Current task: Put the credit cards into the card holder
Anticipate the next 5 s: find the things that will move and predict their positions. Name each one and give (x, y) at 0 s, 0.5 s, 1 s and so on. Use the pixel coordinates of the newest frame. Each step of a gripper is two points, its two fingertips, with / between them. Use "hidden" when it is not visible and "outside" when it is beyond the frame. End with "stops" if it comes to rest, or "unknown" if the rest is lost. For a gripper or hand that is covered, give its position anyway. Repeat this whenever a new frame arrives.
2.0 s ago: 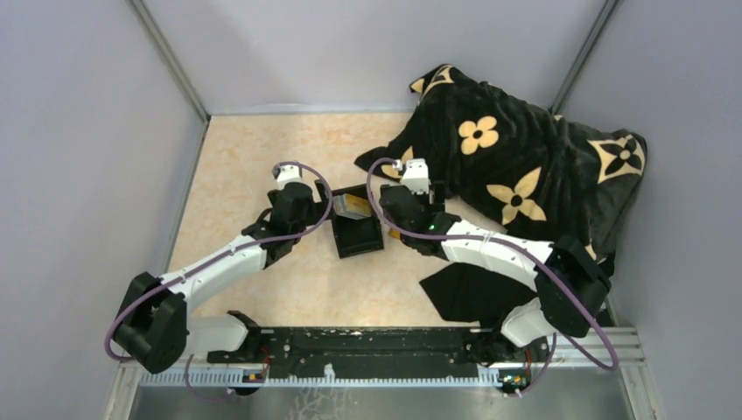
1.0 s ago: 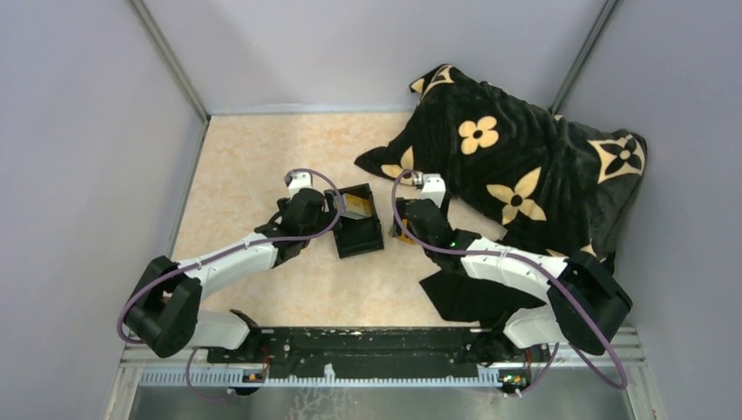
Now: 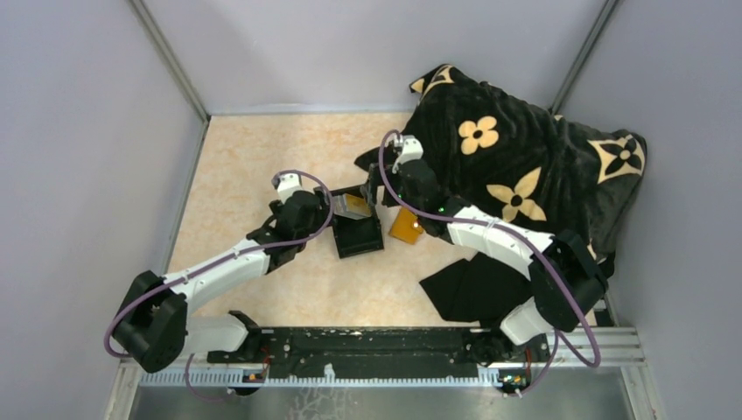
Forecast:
robot's left gripper: (301, 217)/(329, 208) (296, 230)/(318, 215) (297, 234)/(317, 218) (300, 237)/(320, 221) stops
robot's right gripper: (363, 188)/(389, 184) (341, 205)/(366, 197) (337, 204)/(360, 197) (341, 204)/(356, 200) (345, 204)/(353, 201) (342, 205)/(349, 202) (340, 205)/(348, 203) (340, 206)/(349, 203) (346, 209)/(357, 204) (349, 203)/(353, 201) (350, 202)/(354, 200)

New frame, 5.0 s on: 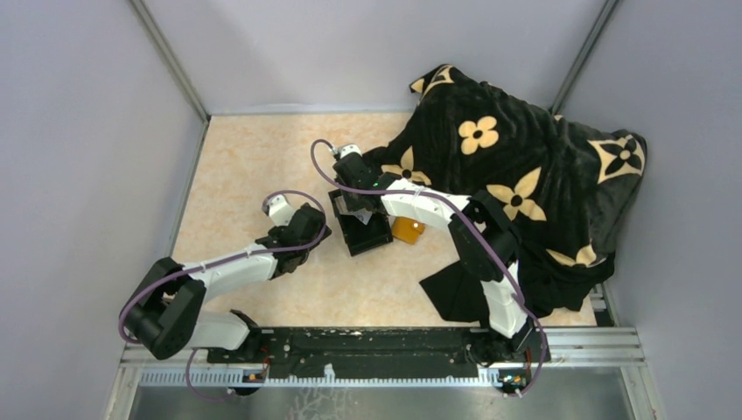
gold card with black stripe: (361, 204) (361, 204) (361, 204) (361, 204) (361, 203) (360, 198) (360, 196) (362, 195) (362, 194) (370, 212) (372, 222)
robot's left gripper: (302, 239)/(323, 224) (303, 238)/(324, 223) (304, 238)/(324, 223) (304, 238)/(324, 223) (304, 238)/(324, 223) (304, 238)/(324, 223) (303, 231)/(324, 215) (295, 215)/(318, 200) (306, 194)/(329, 185) (337, 193)/(358, 201) (358, 212)/(372, 227)
robot's right gripper: (350, 202)/(354, 200) (350, 202)/(355, 199) (350, 202)/(356, 200) (349, 204)/(355, 201) (349, 203)/(352, 202) (350, 195)/(350, 195) (356, 191)/(357, 191) (360, 186)/(360, 186) (368, 185)/(368, 185) (380, 201)/(380, 201) (386, 214)/(386, 214)

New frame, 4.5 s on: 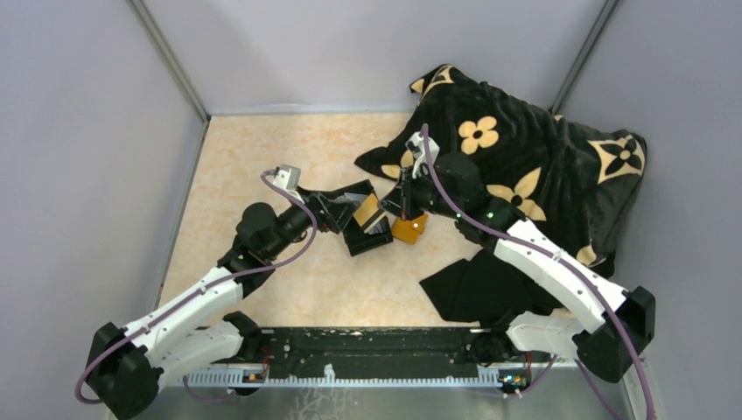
black open box: (361, 218) (361, 218) (361, 218) (361, 218) (361, 218) (361, 218) (361, 218) (361, 218) (331, 215) (297, 211) (293, 210)
gold card with black stripe: (370, 212) (372, 222) (374, 231) (374, 235) (370, 227) (345, 203) (325, 195) (319, 196) (301, 197) (280, 205) (278, 206)
grey card: (371, 217) (370, 216) (370, 216) (370, 216) (370, 216) (370, 216) (370, 216) (370, 216) (341, 214) (306, 209) (303, 209)
robot's left gripper: (338, 193)/(358, 201) (358, 213)/(372, 227) (366, 225)/(370, 231) (370, 232)/(370, 232) (366, 224)/(366, 224) (339, 200)/(339, 200) (320, 194)/(320, 194) (314, 194)/(314, 194) (297, 195)/(297, 195) (275, 204)/(275, 204) (273, 207)/(273, 207)
robot's right gripper: (380, 201)/(380, 201) (386, 214)/(386, 214) (386, 218)/(386, 218) (384, 218)/(384, 218) (382, 213)/(384, 212) (385, 205)/(395, 203) (381, 212)/(392, 209) (379, 216)/(385, 214) (353, 212)/(356, 210) (315, 207)/(319, 205) (316, 215)/(333, 206)

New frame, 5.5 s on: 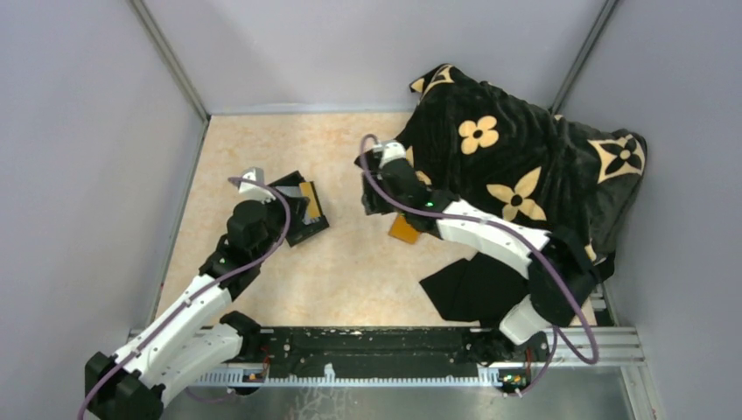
gold card with black stripe: (311, 200) (352, 201) (370, 205) (377, 208) (381, 207) (395, 199) (408, 202) (410, 215) (415, 218) (421, 218) (423, 219)
robot's left gripper: (307, 198)/(307, 198) (350, 198)/(350, 198) (365, 202)/(365, 202) (371, 205)/(371, 205) (371, 205)/(375, 205) (360, 199)/(370, 195) (374, 205)/(379, 206) (382, 213)/(386, 215) (393, 221)/(397, 223) (400, 224)/(404, 226) (400, 226)/(404, 228)
robot's right gripper: (363, 199)/(381, 194) (375, 214)/(386, 210) (381, 205)/(388, 203) (380, 205)/(385, 203) (384, 204)/(384, 204) (400, 192)/(400, 192) (407, 198)/(407, 198) (409, 213)/(410, 213) (418, 216)/(419, 216) (424, 212)/(424, 212) (427, 215)/(427, 215)

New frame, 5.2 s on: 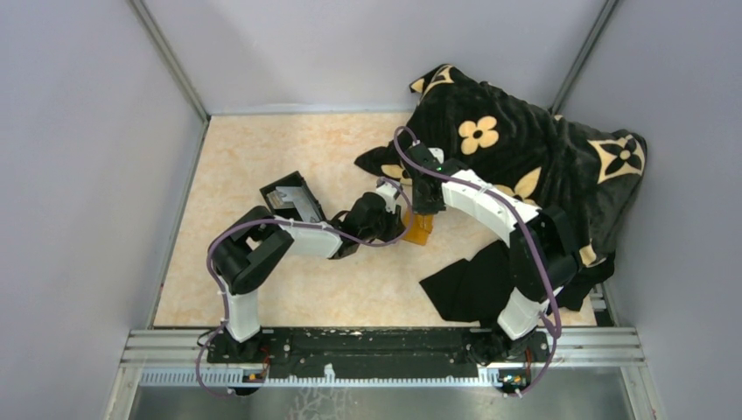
gold card with black stripe: (423, 219) (419, 217) (424, 221) (434, 226) (435, 235) (432, 235) (432, 230) stops
robot's right gripper: (424, 212)/(425, 212) (419, 214)/(419, 214) (425, 215)/(425, 215) (438, 217)/(438, 217) (439, 230)/(439, 230) (437, 228)/(438, 228) (436, 227)/(437, 228) stops

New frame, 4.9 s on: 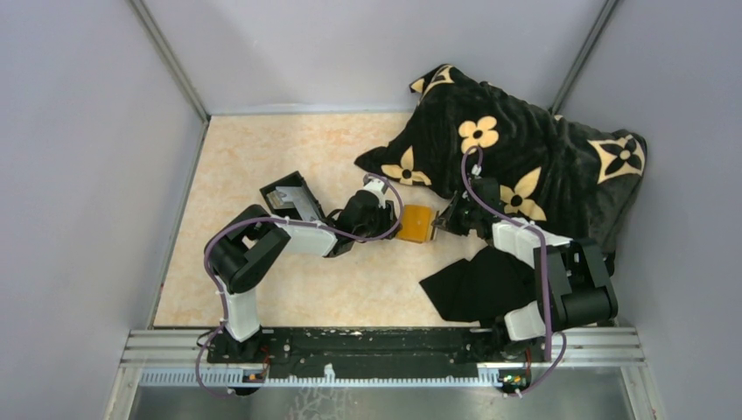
gold card with black stripe: (431, 226) (430, 225) (427, 222) (423, 223) stops
orange card holder: (414, 224) (414, 223) (408, 222) (403, 222) stops
robot's left gripper: (389, 223)/(399, 225) (389, 223)/(399, 225) (385, 223)/(395, 225) (370, 225)/(380, 225) (372, 215)/(381, 216) (377, 216)/(384, 216) stops
robot's right gripper: (435, 223)/(435, 223) (433, 221)/(433, 221) (429, 218)/(430, 218) (425, 220)/(425, 220) (422, 219)/(422, 219) (415, 217)/(415, 217) (418, 218)/(418, 218) (421, 220)/(421, 220) (416, 214)/(416, 214) (416, 214)/(416, 214) (421, 218)/(421, 218)

